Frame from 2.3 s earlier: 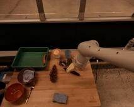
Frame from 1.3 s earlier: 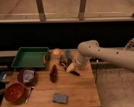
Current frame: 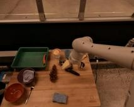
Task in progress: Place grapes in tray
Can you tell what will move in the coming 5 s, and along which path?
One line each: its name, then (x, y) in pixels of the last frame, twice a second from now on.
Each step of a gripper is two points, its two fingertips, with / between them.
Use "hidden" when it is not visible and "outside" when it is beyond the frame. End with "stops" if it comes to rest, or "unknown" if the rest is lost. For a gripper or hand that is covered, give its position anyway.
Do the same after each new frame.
bunch of dark red grapes: (54, 74) (54, 74) (54, 74) (54, 74) (54, 74) (54, 74) (54, 74) (54, 74) (54, 74) (55, 70) (57, 62)
robot's right gripper: (63, 69)/(76, 66) (54, 68)/(66, 63) (54, 68)/(66, 63) (45, 71)/(57, 66) (43, 76)/(54, 70) (49, 78)/(61, 73) (50, 78)/(60, 74) (52, 74)/(55, 73) (53, 74)/(54, 74) (55, 68)/(55, 68) (56, 58)/(57, 58)

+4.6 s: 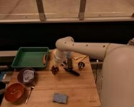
bunch of dark red grapes: (55, 69) (57, 60) (53, 45) (46, 41) (41, 39) (36, 43) (31, 48) (31, 51) stops
robot's right gripper: (55, 67)/(56, 66) (56, 56)/(57, 55) (51, 40)/(52, 40) (42, 34)/(43, 34) (42, 34)/(42, 33) (40, 38)/(40, 38) (30, 44)/(30, 44) (29, 48)/(30, 48) stops

